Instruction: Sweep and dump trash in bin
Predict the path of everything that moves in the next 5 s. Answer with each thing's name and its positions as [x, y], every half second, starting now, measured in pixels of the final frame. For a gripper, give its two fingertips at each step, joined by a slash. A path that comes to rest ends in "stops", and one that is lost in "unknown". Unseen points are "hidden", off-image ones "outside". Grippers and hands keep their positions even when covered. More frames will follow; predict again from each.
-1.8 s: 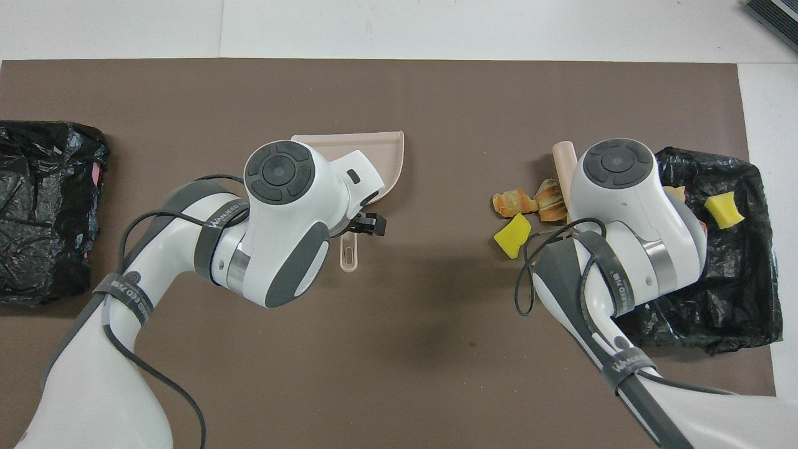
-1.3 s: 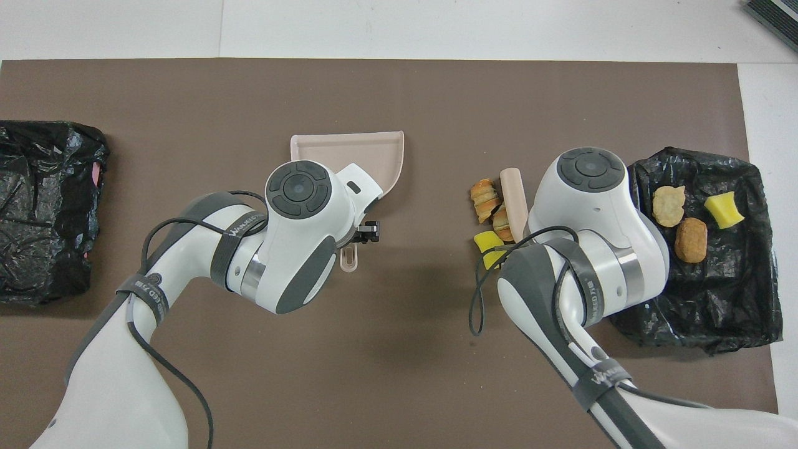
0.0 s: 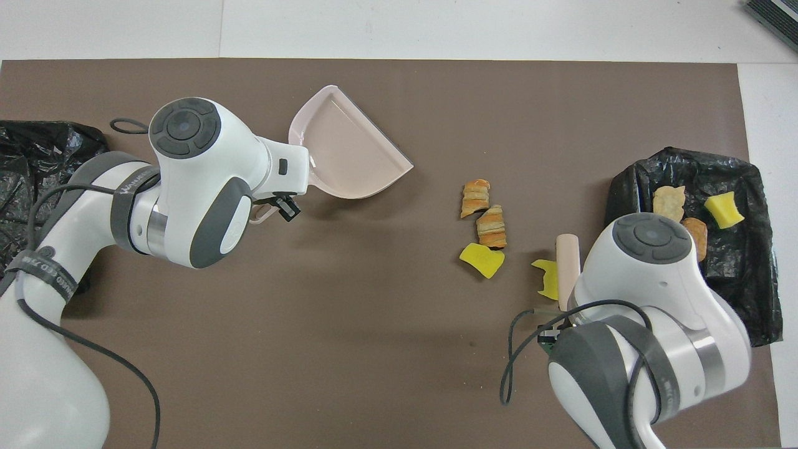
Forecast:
beige dustpan: [335, 152] [345, 186] [365, 237] [374, 252] [375, 252] [376, 254] [386, 255] [388, 244] [385, 233] [383, 228] [385, 226]
beige hand brush: [570, 312] [572, 322] [535, 307] [524, 295] [546, 309] [528, 317] [473, 313] [477, 285] [504, 255] [504, 239] [496, 240]
yellow sponge piece: [481, 259] [481, 259] [471, 259] [455, 259] [455, 259] [454, 258] [420, 263] [389, 263] [386, 253] [386, 248] [389, 247]
notched yellow sponge piece: [547, 278] [547, 278] [514, 272] [493, 264] [495, 264] [491, 263] [444, 256] [416, 246] [416, 236] [415, 231] [416, 229]
striped croissant piece: [491, 226] [491, 226] [491, 226] [490, 226] [490, 226] [489, 225] [481, 226] [476, 227] [474, 228] [471, 229] [464, 233]
robot's left gripper: [286, 211]/[277, 198] [296, 241]/[292, 225] [316, 264]/[314, 249] [319, 265]/[318, 249] [321, 266]/[319, 250] [329, 269]/[328, 254] [342, 267]/[341, 251] [338, 262]/[335, 247] [327, 257]/[323, 241] [328, 245]/[324, 230] [334, 246]/[331, 231]
robot's right gripper: [583, 367]/[567, 364] [562, 361]/[548, 360] [516, 347]/[502, 345] [564, 343]/[548, 343] [552, 359]/[538, 358] [507, 362]/[494, 361] [458, 357]/[445, 354] [483, 342]/[468, 341] [553, 278]/[540, 284] [544, 250]/[532, 256] [505, 291]/[493, 296]

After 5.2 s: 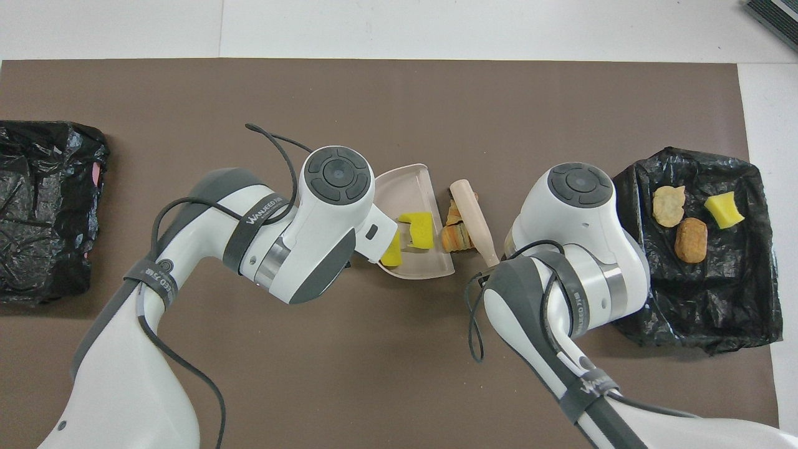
beige dustpan: [387, 226] [387, 225] [395, 222] [374, 206] [363, 203] [356, 220] [359, 224] [357, 211] [314, 187] [248, 177] [124, 186]
beige hand brush: [490, 248] [464, 248] [554, 215] [531, 222] [530, 226] [474, 259] [429, 273] [460, 261] [449, 305] [431, 343] [421, 360]
yellow sponge piece: [390, 248] [391, 243] [396, 242] [368, 226] [358, 222] [354, 240] [350, 241] [344, 219] [299, 195] [233, 183] [105, 189]
notched yellow sponge piece: [418, 229] [418, 228] [424, 227] [386, 205] [377, 203] [370, 219] [358, 215] [354, 195] [309, 170] [245, 156] [125, 159]
striped croissant piece: [458, 211] [463, 206] [470, 207] [460, 213] [460, 213] [436, 225] [399, 240] [393, 227] [352, 207] [290, 198] [166, 209]
striped croissant piece: [459, 237] [451, 234] [449, 234] [402, 216] [393, 211] [390, 227] [385, 222] [380, 205] [339, 181] [277, 170] [156, 180]
robot's left gripper: [334, 245]/[331, 230] [339, 238]/[338, 223] [341, 237]/[340, 222] [317, 224]/[316, 210] [287, 215]/[286, 200] [300, 235]/[299, 220] [308, 237]/[307, 222] [296, 222]/[295, 208] [249, 202]/[248, 186] [152, 186]/[153, 169] [13, 183]/[17, 165]
robot's right gripper: [475, 304]/[463, 307] [481, 296]/[468, 296] [579, 262]/[565, 265] [556, 262]/[545, 266] [541, 274]/[530, 278] [492, 300]/[480, 303] [439, 317]/[426, 317] [477, 310]/[463, 311] [469, 360]/[453, 360] [436, 406]/[421, 407] [433, 406]/[419, 406]

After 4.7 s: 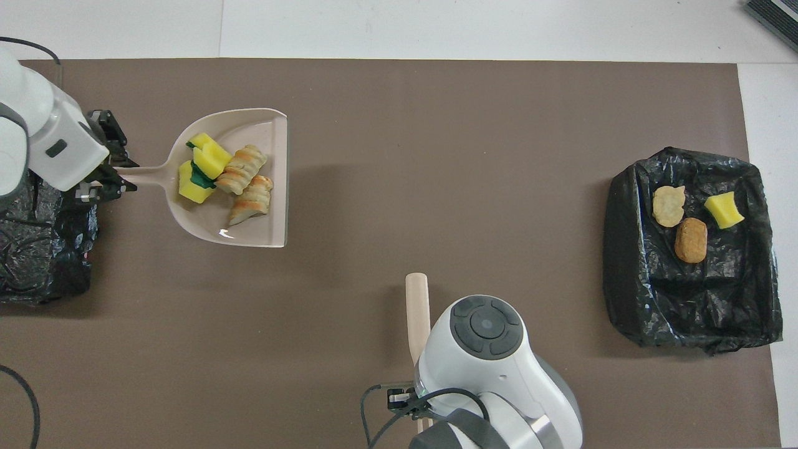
beige dustpan: [208, 177] [51, 193] [5, 209] [1, 210] hidden hidden [0, 210] [54, 212] [152, 216] [264, 202] [369, 191]
yellow sponge piece: [194, 182] [26, 195] hidden hidden [2, 232] [1, 233] hidden hidden hidden hidden [0, 234]
notched yellow sponge piece: [208, 153] [52, 165] [5, 179] hidden [10, 211] [4, 204] hidden hidden hidden hidden [0, 200]
striped croissant piece: [252, 200] [90, 218] [34, 236] hidden [18, 247] [26, 256] stops
striped croissant piece: [241, 170] [82, 188] [29, 204] hidden [29, 205] [41, 210] [41, 210] hidden hidden hidden [41, 210]
robot's left gripper: [95, 185]/[97, 167] outside outside outside outside outside outside outside [142, 229]/[141, 211] [254, 246]/[243, 234] [353, 252]/[338, 247]
robot's right gripper: [432, 410]/[417, 410] [430, 410]/[417, 410] [426, 408]/[412, 409] [435, 401]/[398, 402] [475, 323]/[425, 323] [548, 269]/[493, 267] [667, 231]/[605, 228] outside/[732, 220] outside/[757, 236] outside/[756, 248] outside/[755, 249]

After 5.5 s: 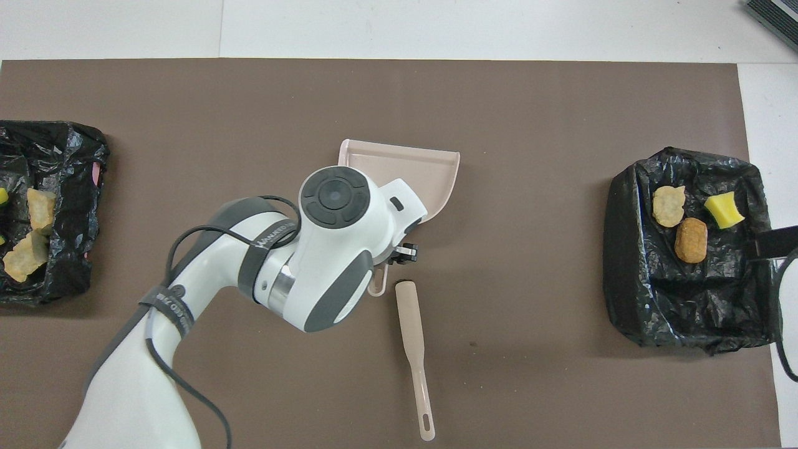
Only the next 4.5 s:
robot's left gripper: [427, 256]/[411, 257] [418, 240]/[390, 239] [376, 197]/[326, 200] [289, 171]/[236, 167] [217, 155]/[158, 152] [185, 162]/[124, 159] [80, 191]/[6, 192] [71, 216]/outside [72, 220]/outside [84, 221]/[6, 217]

